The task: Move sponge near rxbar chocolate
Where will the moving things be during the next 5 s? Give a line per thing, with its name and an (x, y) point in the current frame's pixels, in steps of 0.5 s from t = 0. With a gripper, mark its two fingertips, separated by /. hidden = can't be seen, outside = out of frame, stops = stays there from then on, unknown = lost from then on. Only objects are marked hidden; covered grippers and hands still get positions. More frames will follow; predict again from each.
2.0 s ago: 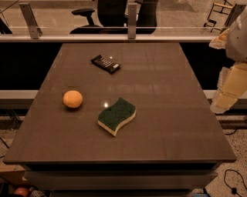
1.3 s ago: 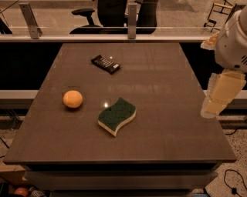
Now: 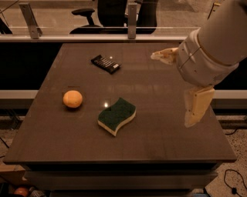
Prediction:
robot gripper: (151, 57)/(187, 126) (133, 68)/(177, 130) (118, 80)/(164, 138) (113, 81)/(157, 137) (108, 82)/(150, 137) (103, 84)/(145, 137) (102, 86)/(148, 133) (101, 89)/(151, 129) (100, 94)/(154, 127) (97, 101)/(153, 132) (92, 104)/(147, 135)

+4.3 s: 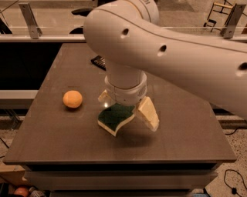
green and yellow sponge: (117, 117) (117, 117) (118, 117) (119, 118) (119, 117) (120, 117) (121, 115) (124, 113) (131, 107) (138, 99) (145, 90)
robot gripper: (99, 100)/(154, 131) (94, 103)/(149, 134) (96, 107)/(141, 132) (102, 112)/(131, 129) (104, 114)/(127, 126) (105, 114)/(126, 125) (106, 112)/(127, 123) (109, 109)/(130, 121) (115, 102)/(136, 116) (122, 94)/(143, 109) (129, 83)/(149, 101)

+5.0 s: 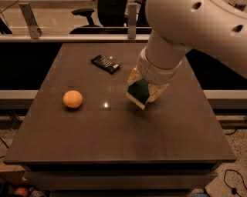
green and yellow sponge: (145, 90) (149, 79) (152, 69) (154, 62) (156, 60) (156, 59) (154, 59) (155, 70) (156, 83) (156, 93) (160, 87)
robot gripper: (129, 83)/(149, 101) (133, 73)/(154, 90) (137, 63)/(159, 80) (138, 56)/(160, 73) (141, 53)/(160, 71) (142, 53)/(159, 71) (140, 52)/(158, 70) (140, 61)/(161, 82) (141, 73)/(161, 96) (142, 82)/(161, 106) (146, 78)/(165, 99)

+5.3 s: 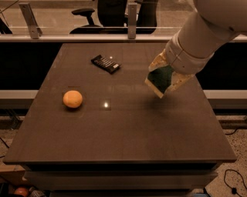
green and yellow sponge: (164, 77) (159, 72) (154, 66) (148, 63) (139, 62) (135, 65) (132, 68) (132, 69) stops
robot gripper: (149, 70)/(169, 90) (145, 66)/(164, 84) (140, 61)/(159, 77) (134, 57)/(153, 72) (127, 57)/(145, 71) (123, 60)/(142, 73) (120, 64)/(139, 75) (120, 65)/(139, 76) (120, 67)/(138, 77) (120, 67)/(138, 77) (118, 65)/(142, 81)

